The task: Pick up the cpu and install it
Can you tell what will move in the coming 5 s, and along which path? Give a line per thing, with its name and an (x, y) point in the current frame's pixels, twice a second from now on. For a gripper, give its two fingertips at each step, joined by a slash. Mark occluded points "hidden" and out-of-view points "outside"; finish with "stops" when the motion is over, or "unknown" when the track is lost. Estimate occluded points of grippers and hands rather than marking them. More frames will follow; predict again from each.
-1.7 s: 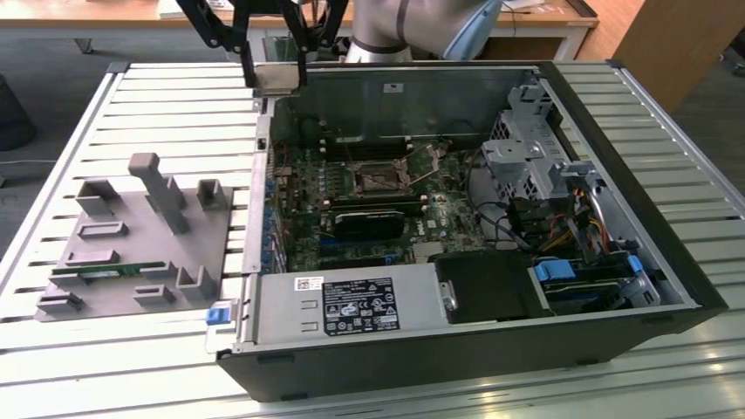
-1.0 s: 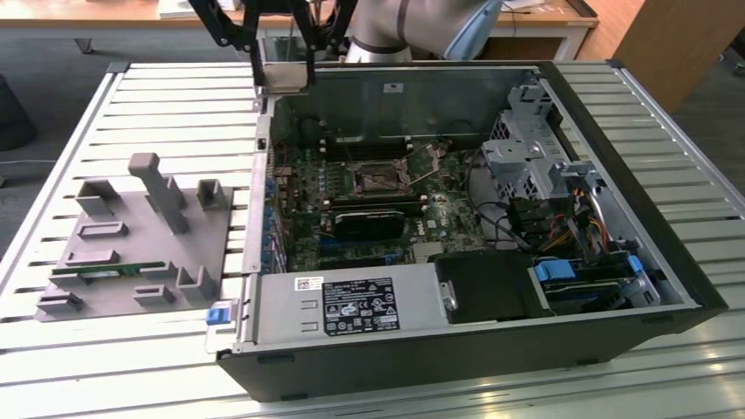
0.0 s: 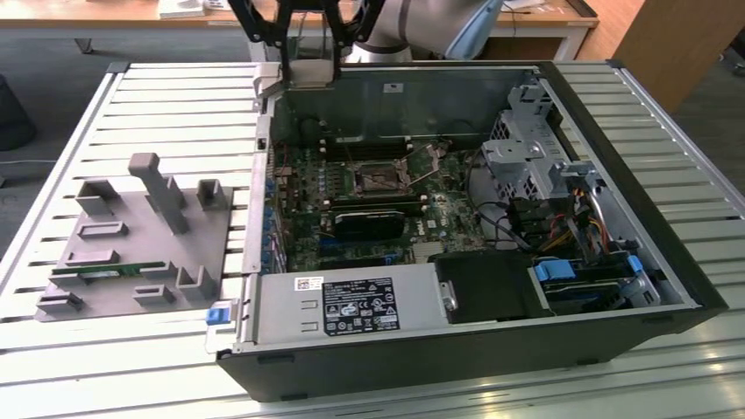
silver square CPU: (311, 73) (326, 72) (344, 71) (364, 70) (378, 70) (391, 70) (395, 70) (399, 71) stops
gripper: (333, 84)/(291, 85) (347, 82)/(306, 83) (361, 81)/(321, 82) (382, 80)/(343, 80) (394, 79)/(356, 80) (407, 79)/(370, 80) (416, 79)/(378, 80) (419, 79)/(382, 80) stops

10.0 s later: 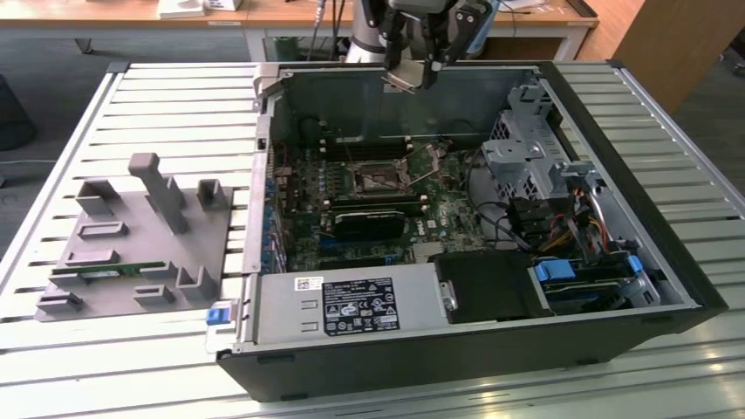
gripper: (427, 92)/(396, 76) (427, 93)/(397, 76) (427, 93)/(398, 76) (427, 94)/(399, 76) (427, 95)/(400, 76) (426, 96)/(400, 77) (426, 97)/(401, 77) (422, 99)/(399, 78) (415, 100)/(393, 79) stops

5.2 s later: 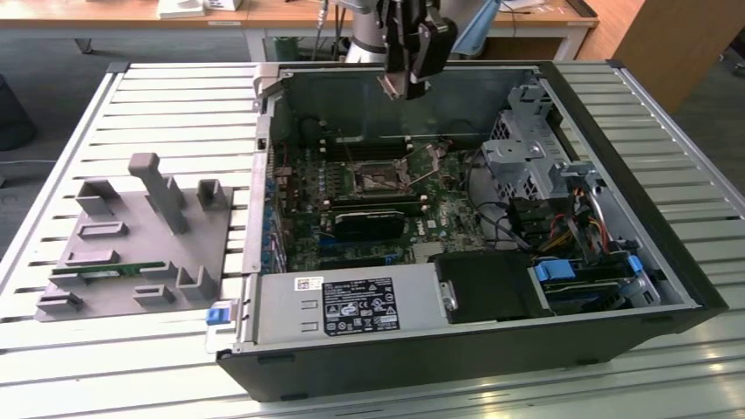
silver square CPU: (403, 83) (401, 84) (400, 85) (398, 86) (398, 87) (399, 89) (400, 92) (400, 94) (400, 97) stops
gripper: (413, 104)/(397, 82) (412, 105)/(398, 82) (408, 106)/(395, 83) (405, 107)/(392, 84) (405, 109)/(393, 86) (404, 111)/(394, 88) (402, 113)/(396, 89) (401, 116)/(398, 92) stops

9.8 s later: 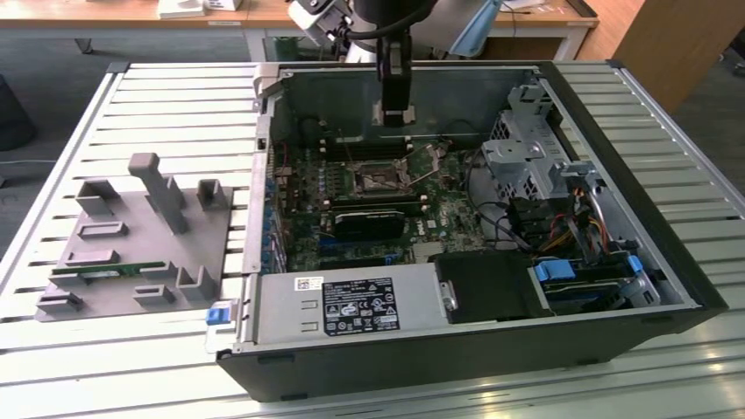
silver square CPU: (393, 113) (393, 115) (393, 117) (393, 120) (392, 122) (391, 123) (391, 125) (391, 127) (390, 130) (388, 134) (388, 137)
gripper: (394, 133)/(392, 109) (393, 136)/(390, 112) (393, 138)/(389, 114) (392, 140)/(389, 116) (392, 141)/(388, 118) (392, 143)/(388, 120) (392, 145)/(388, 121) (391, 147)/(388, 124) (390, 149)/(386, 125) (389, 151)/(386, 128) (388, 155)/(385, 132)

